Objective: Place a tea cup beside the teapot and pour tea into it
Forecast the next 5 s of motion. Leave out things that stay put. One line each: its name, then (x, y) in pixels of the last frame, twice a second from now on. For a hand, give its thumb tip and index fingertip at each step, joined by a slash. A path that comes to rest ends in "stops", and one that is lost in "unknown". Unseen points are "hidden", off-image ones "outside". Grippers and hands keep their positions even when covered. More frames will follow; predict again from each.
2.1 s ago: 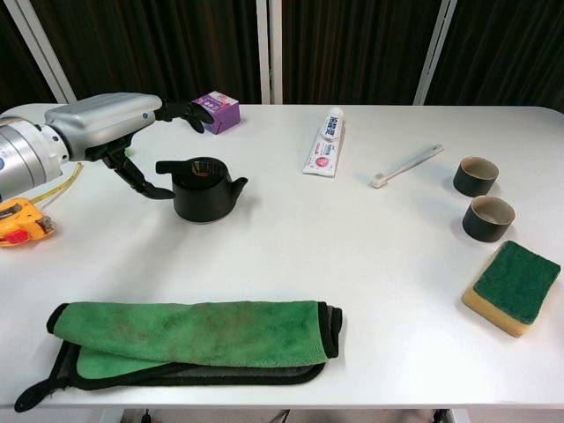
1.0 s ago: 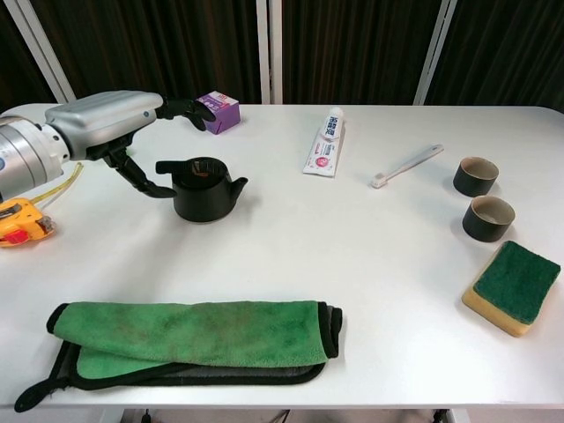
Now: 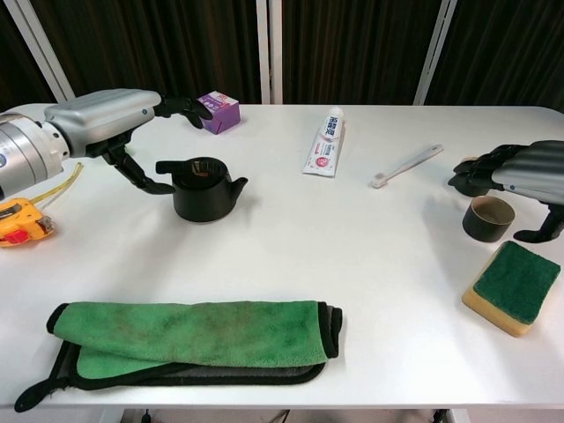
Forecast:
dark tea cup with beige interior: (488, 219) (488, 219) (489, 219) (472, 202) (400, 184) (335, 200) (306, 200) (294, 199) (302, 199) stops
left robot hand: (174, 189)/(201, 127) (171, 189)/(198, 126) (172, 191)/(199, 129) (167, 189)/(193, 129) (137, 170)/(162, 110) (112, 167)/(135, 108) (104, 165)/(128, 105) (106, 165)/(130, 105) (107, 162)/(131, 102) (119, 169)/(144, 107) (146, 193)/(174, 130)
right robot hand: (516, 235)/(449, 182) (506, 238)/(448, 189) (503, 234)/(467, 208) (486, 218)/(449, 189) (413, 201)/(379, 174) (347, 214)/(314, 189) (318, 213)/(286, 189) (308, 212)/(271, 183) (339, 201)/(281, 143) (393, 142)/(331, 68) outside

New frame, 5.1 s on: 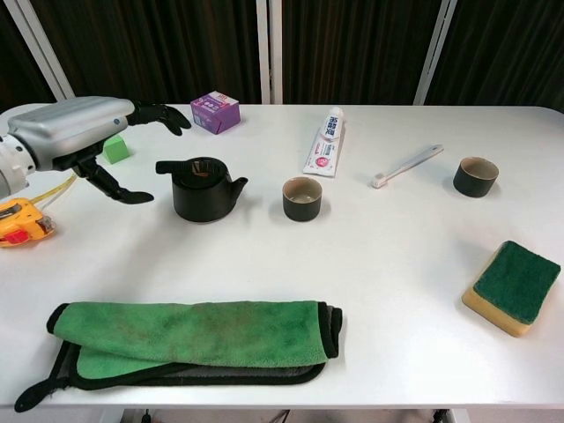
left robot hand: (152, 197)/(180, 134) (175, 194)/(196, 142) (175, 175)/(194, 127) (185, 160)/(205, 117) (193, 144)/(211, 109) (194, 141)/(213, 110) (233, 100)/(225, 111) (245, 89)/(218, 127) (252, 99)/(216, 138) (253, 115)/(211, 152) (255, 119)/(207, 157)

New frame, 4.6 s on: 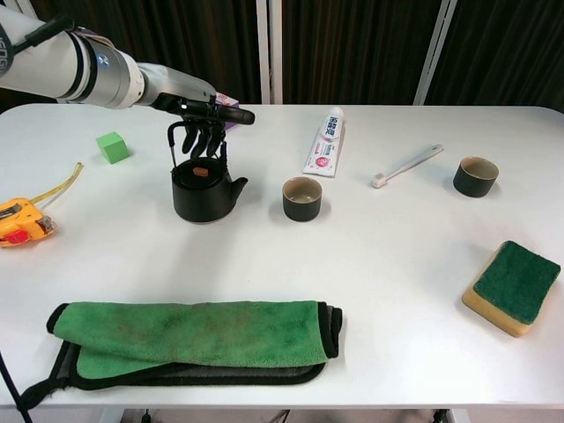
black teapot with swing handle: (204, 181) (204, 182) (198, 190) (197, 192) (187, 174) (185, 150) (185, 137) (187, 123) (187, 123) (187, 123) (194, 124)
left robot hand: (253, 118)/(210, 155) (256, 120)/(206, 157) (254, 126)/(196, 161) (246, 123)/(183, 155) (238, 110)/(173, 142) (234, 86)/(171, 115) (233, 96)/(173, 97) (229, 94)/(175, 81) (222, 97)/(175, 82) (215, 98)/(174, 81) (223, 99)/(180, 83)

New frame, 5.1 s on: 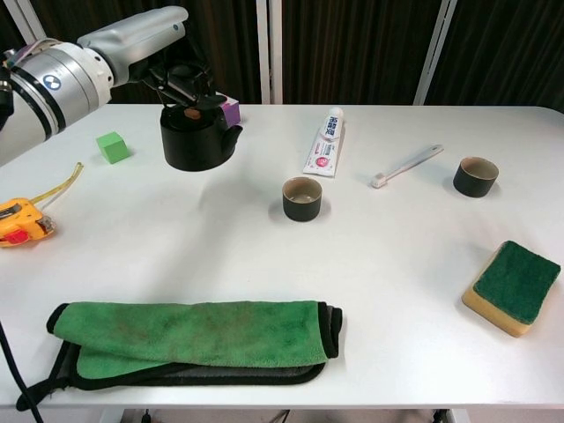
black teapot with swing handle: (196, 125) (216, 131) (239, 138) (255, 142) (255, 140) (254, 138) (252, 136) (251, 134) stops
left robot hand: (226, 100)/(182, 84) (253, 117)/(211, 95) (278, 127)/(240, 103) (295, 133)/(259, 108) (296, 134)/(262, 108) (295, 133)/(262, 106) stops

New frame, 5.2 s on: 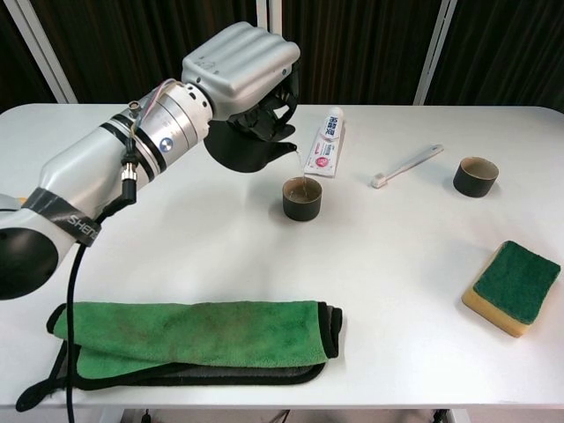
black teapot with swing handle: (248, 132) (248, 132) (248, 130) (247, 129) (245, 129) (246, 130) (254, 130) (240, 136) (198, 152) (168, 166) (159, 180)
left robot hand: (294, 129)/(262, 103) (295, 129)/(263, 103) (296, 128)/(263, 101) (295, 127)/(262, 100) (293, 126)/(262, 100) (294, 126)/(261, 100) (299, 115)/(262, 91) (276, 112)/(233, 94) (227, 127)/(183, 112) (193, 142)/(149, 129) (185, 158)/(140, 147)

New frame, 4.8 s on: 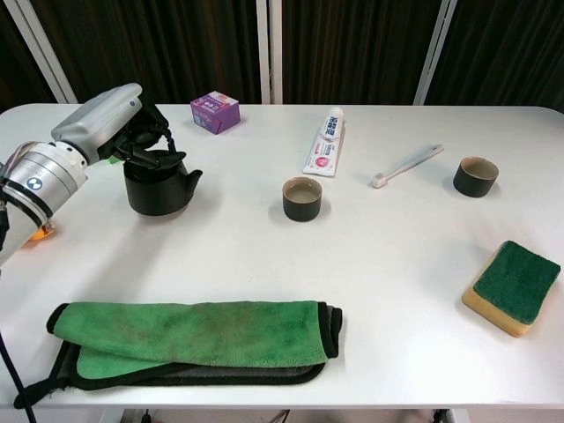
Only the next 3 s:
left robot hand: (185, 154)/(141, 143) (184, 165)/(139, 153) (197, 155)/(142, 153) (199, 151)/(151, 153) (196, 144)/(178, 148) (145, 84)/(151, 64) outside

